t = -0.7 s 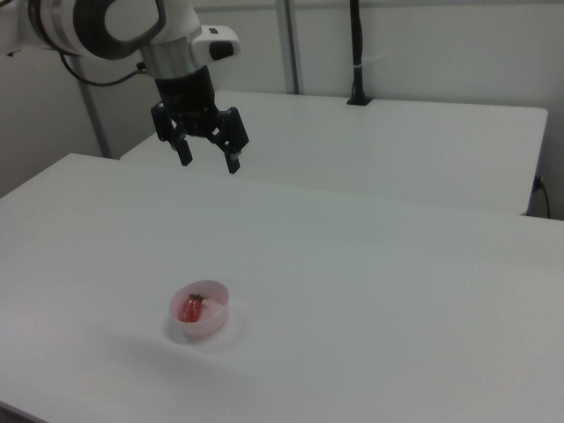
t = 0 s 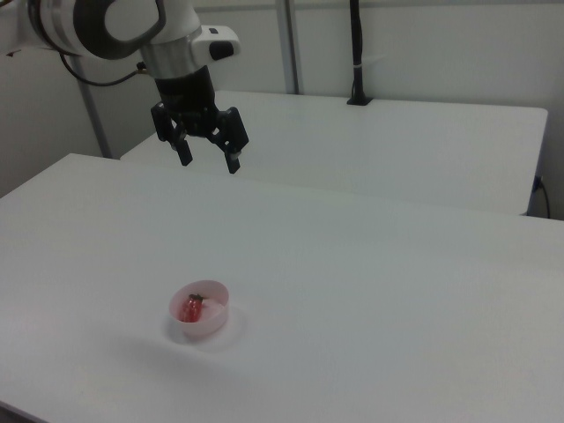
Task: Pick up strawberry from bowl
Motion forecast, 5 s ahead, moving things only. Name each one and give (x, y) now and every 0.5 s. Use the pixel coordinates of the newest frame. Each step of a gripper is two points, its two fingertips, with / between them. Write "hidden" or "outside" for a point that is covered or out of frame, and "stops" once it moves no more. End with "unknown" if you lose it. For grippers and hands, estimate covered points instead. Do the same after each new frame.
red strawberry: (192, 308) (192, 308) (192, 308) (192, 308) (192, 308) (192, 308) (192, 308) (192, 308) (200, 306) (224, 300) (250, 301)
gripper: (234, 170)/(191, 164) (234, 171)/(190, 165) (237, 200)/(188, 199) (216, 247)/(169, 245) (200, 280)/(173, 277) (207, 295)/(180, 291) (211, 305)/(185, 301) (208, 310)/(185, 306) (205, 308)/(188, 305) (209, 287)/(192, 284) (268, 300)/(248, 297)

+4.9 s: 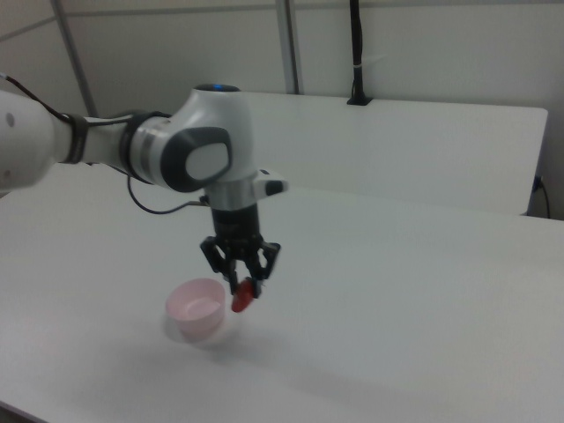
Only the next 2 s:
red strawberry: (243, 295) (283, 326) (320, 355) stops
gripper: (257, 295)/(237, 292) (311, 330)/(291, 328) (338, 349)/(309, 345) (347, 312)/(302, 305) (265, 215)/(227, 205)

